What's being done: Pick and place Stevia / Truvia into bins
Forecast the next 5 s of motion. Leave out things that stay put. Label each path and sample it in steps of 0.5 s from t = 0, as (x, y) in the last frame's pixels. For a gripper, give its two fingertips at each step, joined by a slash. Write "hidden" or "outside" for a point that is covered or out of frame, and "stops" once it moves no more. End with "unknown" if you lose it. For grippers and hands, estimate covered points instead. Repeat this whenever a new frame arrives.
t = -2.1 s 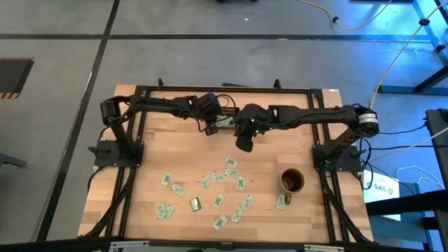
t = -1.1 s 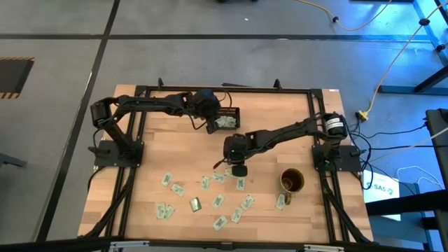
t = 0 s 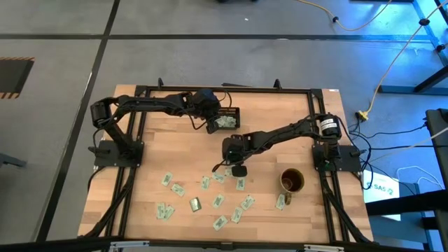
green sweetener packet: (167, 179) (167, 179) (167, 179) (167, 179) (167, 179) (167, 179) (167, 179) (167, 179) hidden hidden (194, 149)
robot's left gripper: (220, 115)/(220, 117) (219, 116)/(220, 117) (212, 117)/(213, 118) (191, 131)/(191, 132) (186, 143)/(186, 145) (176, 156)/(176, 160) (172, 171)/(171, 175) (168, 172)/(168, 176) (169, 173)/(169, 173) (175, 170)/(175, 170) (197, 139)/(197, 139)
robot's right gripper: (232, 162)/(231, 160) (232, 159)/(232, 159) (231, 132)/(231, 132) (227, 113)/(227, 113) (227, 116)/(228, 116) (228, 116)/(228, 114) (227, 116)/(228, 114) (227, 116)/(228, 114) (227, 116)/(228, 114) (225, 117)/(226, 114) (226, 136)/(226, 133)

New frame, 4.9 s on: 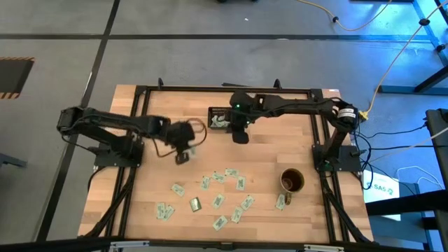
green sweetener packet: (192, 151) (203, 141) (215, 130) (226, 120) (226, 120) (226, 120) (226, 120) (226, 120) (225, 120) (225, 120) hidden
green sweetener packet: (240, 183) (240, 183) (240, 183) (240, 183) (240, 183) (240, 183) (239, 181) (235, 165) (232, 139) (225, 124) (219, 122)
robot's left gripper: (191, 147)/(191, 147) (211, 117)/(211, 118) (218, 117)/(218, 118) (217, 117)/(218, 119) (218, 117)/(218, 119) (218, 117)/(218, 119) (218, 117)/(218, 119) (218, 114)/(219, 116) (214, 109)/(215, 111) (200, 128)/(200, 130) (193, 144)/(193, 146)
robot's right gripper: (226, 134)/(226, 131) (229, 144)/(229, 140) (237, 158)/(237, 155) (239, 173)/(238, 170) (241, 178)/(241, 175) (243, 181)/(243, 178) (243, 179)/(243, 179) (245, 164)/(245, 164) (239, 133)/(239, 133) (229, 117)/(229, 117) (228, 121)/(228, 121)

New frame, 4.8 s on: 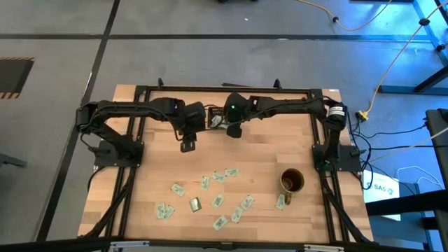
robot's left gripper: (196, 138)/(196, 140) (187, 154)/(187, 156) (183, 167)/(182, 171) (180, 174)/(178, 178) (176, 181)/(173, 185) (175, 182)/(173, 187) (179, 181)/(177, 185) (178, 182)/(176, 186) (177, 183)/(175, 186) stops
robot's right gripper: (227, 120)/(227, 120) (228, 119)/(228, 118) (227, 120)/(228, 116) (223, 118)/(223, 115) (220, 119)/(221, 115) (218, 124)/(219, 121) stops

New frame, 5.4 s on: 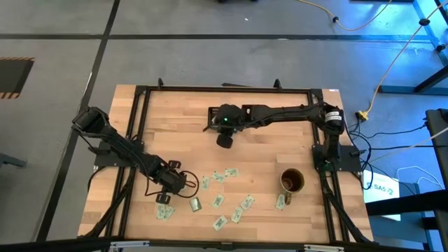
green sweetener packet: (180, 189) (192, 165) (207, 136) (222, 120) (226, 120) stops
robot's left gripper: (175, 186)/(175, 186) (182, 175)/(182, 176) (206, 135)/(206, 135) (216, 119)/(216, 120) (218, 116)/(218, 117) (216, 116)/(217, 118) (218, 125)/(218, 126) (219, 128)/(219, 130) (214, 131)/(214, 132) (209, 136)/(209, 137) (213, 142)/(213, 142)
robot's right gripper: (219, 131)/(220, 128) (229, 147)/(229, 144) (233, 160)/(234, 156) (231, 165)/(232, 162) (232, 166)/(233, 162) (234, 168)/(234, 164) (237, 172)/(237, 168) (239, 171)/(239, 170) (241, 166)/(241, 166) (243, 137)/(243, 137) (235, 113)/(235, 113)

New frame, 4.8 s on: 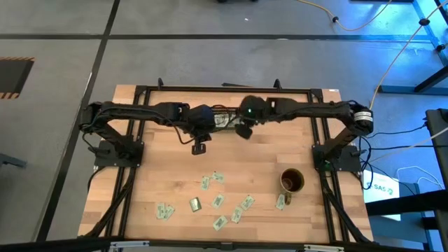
green sweetener packet: (218, 177) (218, 177) (218, 177) (218, 177) (218, 177) (218, 177) (218, 177) (218, 177) (222, 151) (226, 121) (225, 120)
robot's left gripper: (211, 139)/(211, 140) (218, 147)/(218, 148) (221, 147)/(221, 149) (222, 150)/(222, 154) (222, 161)/(221, 165) (219, 169)/(218, 172) (215, 174)/(214, 176) (214, 175)/(214, 175) (221, 149)/(221, 149) (217, 116)/(217, 117) (217, 117)/(217, 117)
robot's right gripper: (241, 120)/(241, 120) (234, 114)/(234, 114) (233, 118)/(233, 118) (232, 119)/(233, 116) (237, 107)/(240, 103) (248, 112)/(250, 108) (247, 118)/(249, 113) stops

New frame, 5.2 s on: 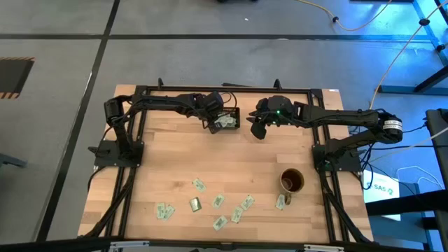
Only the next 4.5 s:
green sweetener packet: (199, 185) (199, 185) (199, 185) (199, 185) (199, 185) (199, 185) (201, 184) (204, 182) (214, 161) (223, 118)
robot's left gripper: (216, 116)/(217, 117) (213, 129)/(213, 131) (206, 161)/(203, 165) (202, 174)/(200, 177) (200, 173)/(198, 177) (200, 174)/(198, 179) (198, 179)/(197, 181) (197, 182)/(197, 182) (215, 155)/(215, 155) (215, 119)/(215, 119)

